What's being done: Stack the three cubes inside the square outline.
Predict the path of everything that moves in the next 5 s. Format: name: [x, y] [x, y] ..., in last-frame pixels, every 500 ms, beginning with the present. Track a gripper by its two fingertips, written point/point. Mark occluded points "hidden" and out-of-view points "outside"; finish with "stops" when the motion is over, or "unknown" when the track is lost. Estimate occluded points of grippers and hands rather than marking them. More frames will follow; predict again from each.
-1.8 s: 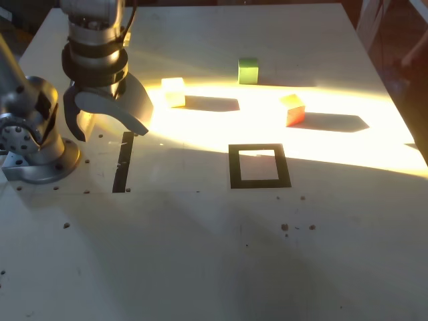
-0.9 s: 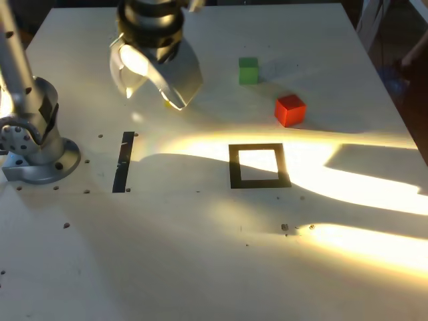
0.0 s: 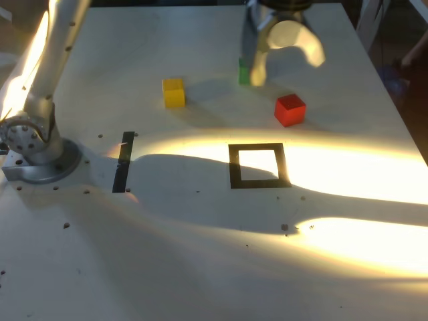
red cube: [290, 110] [290, 110] [290, 110] [290, 110] [290, 110] [290, 110] [272, 104] [263, 143] [260, 148] [258, 152] [256, 154]
gripper: [312, 77]/[261, 77] [325, 66]/[282, 73] [318, 99]/[276, 101] [304, 107]/[269, 108] [296, 116]/[276, 118] [286, 116]/[278, 116] [268, 109]/[257, 109] [260, 149]/[248, 148] [256, 154]/[245, 153] [272, 160]/[243, 157] [285, 160]/[238, 155]

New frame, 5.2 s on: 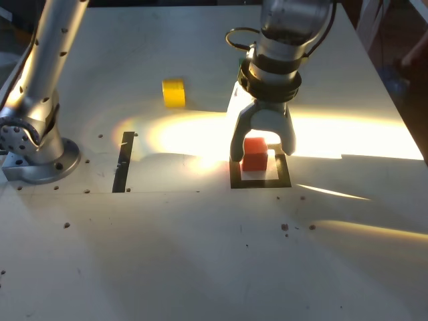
yellow cube: [174, 92] [174, 92] [174, 92] [174, 92] [174, 92] [174, 92] [174, 92] [170, 92] [191, 81] [227, 100] [241, 117]
gripper: [288, 157]/[239, 152] [273, 110]/[222, 103] [225, 49]/[178, 42] [189, 79]/[144, 65] [206, 95]/[159, 87] [189, 104]/[155, 98] [180, 103]/[162, 101] [173, 99]/[161, 97] [193, 87]/[182, 86] [229, 106]/[217, 105] [241, 124]/[230, 123]

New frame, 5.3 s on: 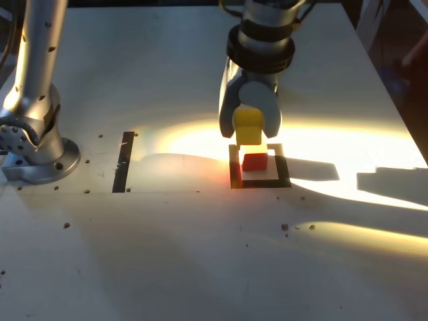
yellow cube: [249, 127] [253, 136] [256, 138] [254, 137] [251, 136] stops
green cube: hidden hidden hidden hidden hidden [248, 71] [248, 71] [248, 71] [246, 71] [245, 64] [247, 56]
gripper: [248, 132]/[236, 130] [258, 143]/[244, 140] [269, 147]/[244, 142] [287, 150]/[234, 136] [284, 103]/[224, 92] [266, 41]/[217, 33] [258, 65]/[218, 55] [263, 76]/[231, 69] [252, 75]/[235, 72] [249, 76]/[236, 74] [251, 47]/[237, 45]

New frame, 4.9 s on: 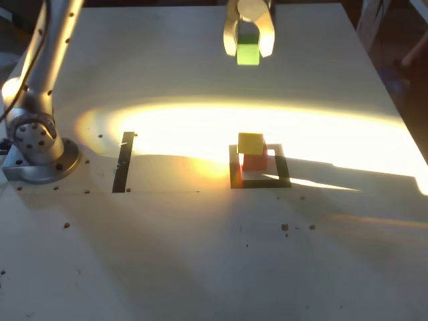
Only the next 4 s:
green cube: [248, 50] [245, 72] [241, 91] [245, 106] [253, 115] [256, 117] stops
gripper: [254, 53]/[241, 50] [252, 77]/[236, 74] [247, 98]/[230, 95] [251, 114]/[234, 110] [263, 123]/[243, 118] [289, 130]/[243, 118] [301, 113]/[239, 98] [219, 82]/[153, 68] [168, 131]/[107, 116]

